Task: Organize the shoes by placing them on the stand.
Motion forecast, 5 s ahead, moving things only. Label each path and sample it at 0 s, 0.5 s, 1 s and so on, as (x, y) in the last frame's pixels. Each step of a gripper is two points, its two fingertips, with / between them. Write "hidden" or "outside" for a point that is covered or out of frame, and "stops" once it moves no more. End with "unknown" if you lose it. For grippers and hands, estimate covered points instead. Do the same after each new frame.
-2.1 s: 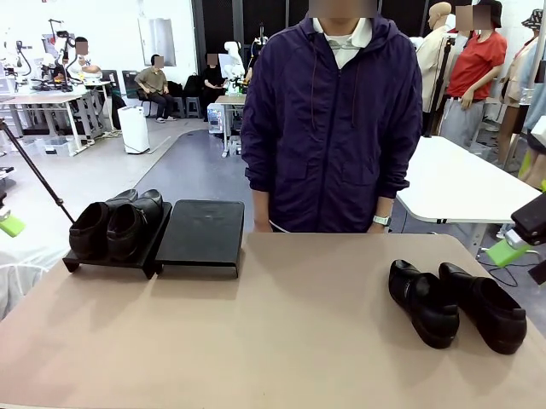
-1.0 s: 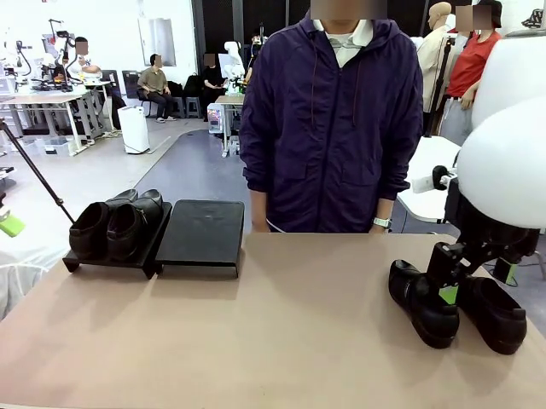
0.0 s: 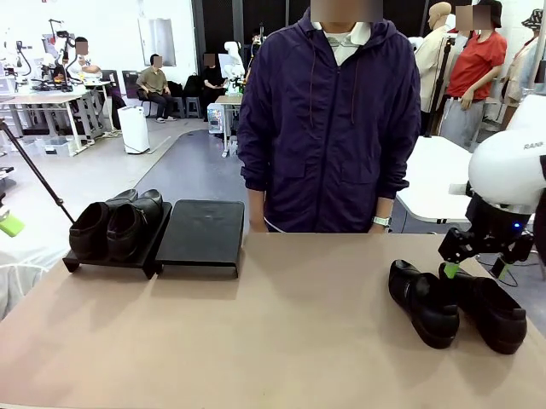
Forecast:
black leather shoe: (425, 303) (425, 303) (425, 303) (425, 303) (425, 303) (424, 303) (426, 301) (434, 295) (442, 289) (443, 287) (368, 298)
robot's right gripper: (492, 275)/(450, 274) (486, 284)/(444, 282) (468, 290)/(427, 286) (462, 295)/(422, 290) (459, 299)/(426, 295) (448, 301)/(435, 299) (442, 301)/(441, 301) (443, 291)/(442, 290) (469, 267)/(468, 266) (471, 279)/(469, 279) (394, 297)/(392, 297)

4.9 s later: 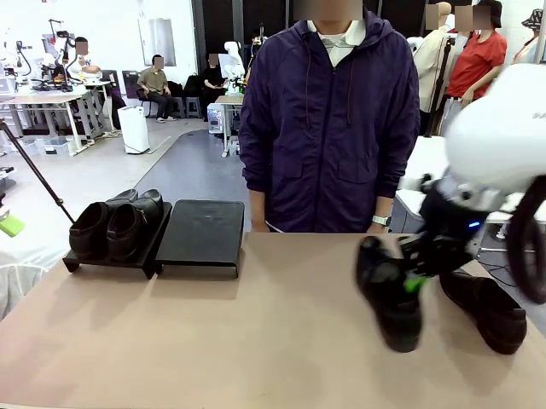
black leather shoe: (389, 293) (286, 316) (258, 308) (262, 324) (263, 332) stops
robot's left gripper: (19, 232)/outside (18, 232)/outside (18, 232)/outside (18, 232)/outside (18, 232)/outside (18, 232)/outside (18, 232)/outside (18, 232)/outside (18, 232)/outside (18, 232)/outside (41, 241)/(9, 252)
robot's right gripper: (421, 289)/(419, 289) (311, 319)/(310, 318) (271, 315)/(270, 314) (277, 335)/(275, 335) (281, 338)/(271, 336) (304, 319)/(272, 314) (419, 289)/(376, 271) outside/(517, 272) outside/(516, 276) stops

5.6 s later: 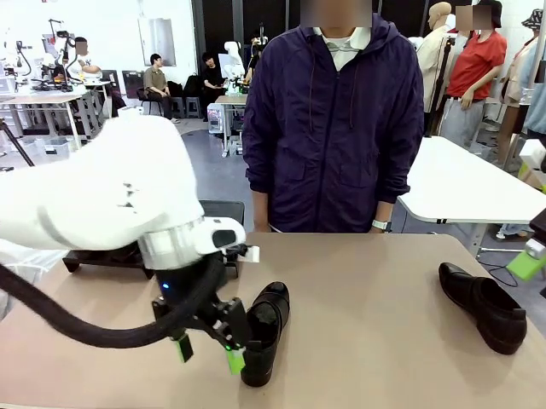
black leather shoe: (264, 332) (264, 332) (264, 332) (264, 332) (264, 332) (264, 332) (264, 332) (264, 331) (255, 317) (231, 282) (207, 248)
robot's left gripper: (235, 363)/(190, 353) (243, 364)/(199, 353) (264, 358)/(220, 342) (306, 354)/(265, 335) (303, 349)/(262, 332) (301, 358)/(262, 339) (293, 355)/(268, 344) (282, 349)/(278, 347) (278, 342)/(276, 341) (256, 279)/(254, 278) (222, 259)/(219, 259)

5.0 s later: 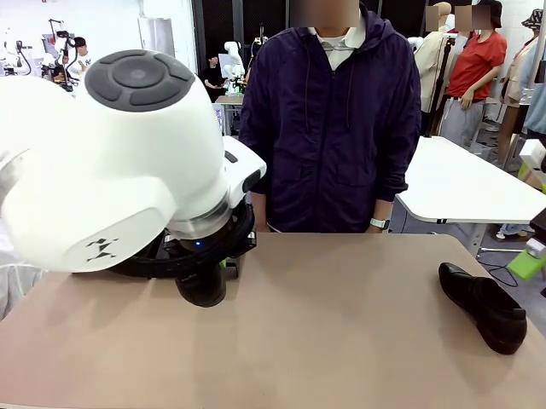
black leather shoe: (207, 248) (211, 248) (180, 238) (151, 229) (162, 232) (175, 221) (187, 217) (191, 222) (195, 225) stops
robot's left gripper: (222, 259)/(219, 259) (234, 263)/(232, 263) (180, 238)/(179, 238) (165, 238)/(163, 238) (170, 246)/(168, 245) (181, 235)/(180, 234) (193, 229)/(192, 228) (197, 233)/(195, 233) (198, 234)/(194, 233) (205, 236)/(184, 230) (210, 220)/(177, 212)

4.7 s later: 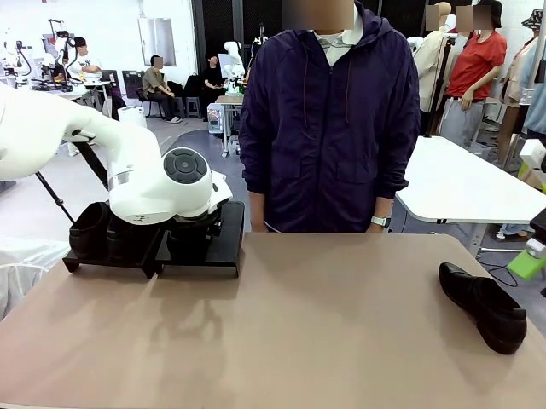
robot's left gripper: (207, 235)/(181, 228) (212, 201)/(178, 195) (203, 246)/(167, 239) (92, 261)/(55, 257) (58, 248)/(18, 250) (64, 252)/(24, 252) stops
robot's right gripper: outside/(518, 275) outside/(518, 275) outside/(518, 275) outside/(518, 275) outside/(518, 275) outside/(518, 275) outside/(517, 282) outside/(491, 333) outside/(485, 334) (536, 292)/(484, 293) (515, 303)/(471, 303)

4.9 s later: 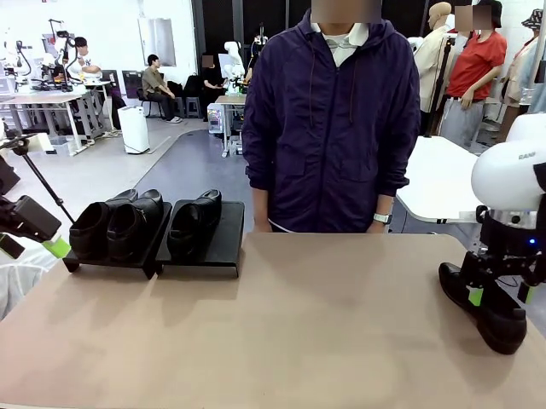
black leather shoe: (485, 307) (485, 307) (485, 307) (484, 307) (483, 307) (482, 307) (489, 315) (501, 327) (454, 325) (392, 319) (330, 312)
robot's right gripper: (519, 300)/(474, 301) (505, 298)/(465, 300) (500, 295)/(461, 298) (492, 304)/(455, 308) (482, 311)/(459, 313) (473, 312)/(469, 312) (475, 307)/(474, 307) (497, 322)/(495, 321) (492, 327)/(489, 327) (381, 321)/(379, 321) (314, 314)/(312, 314)

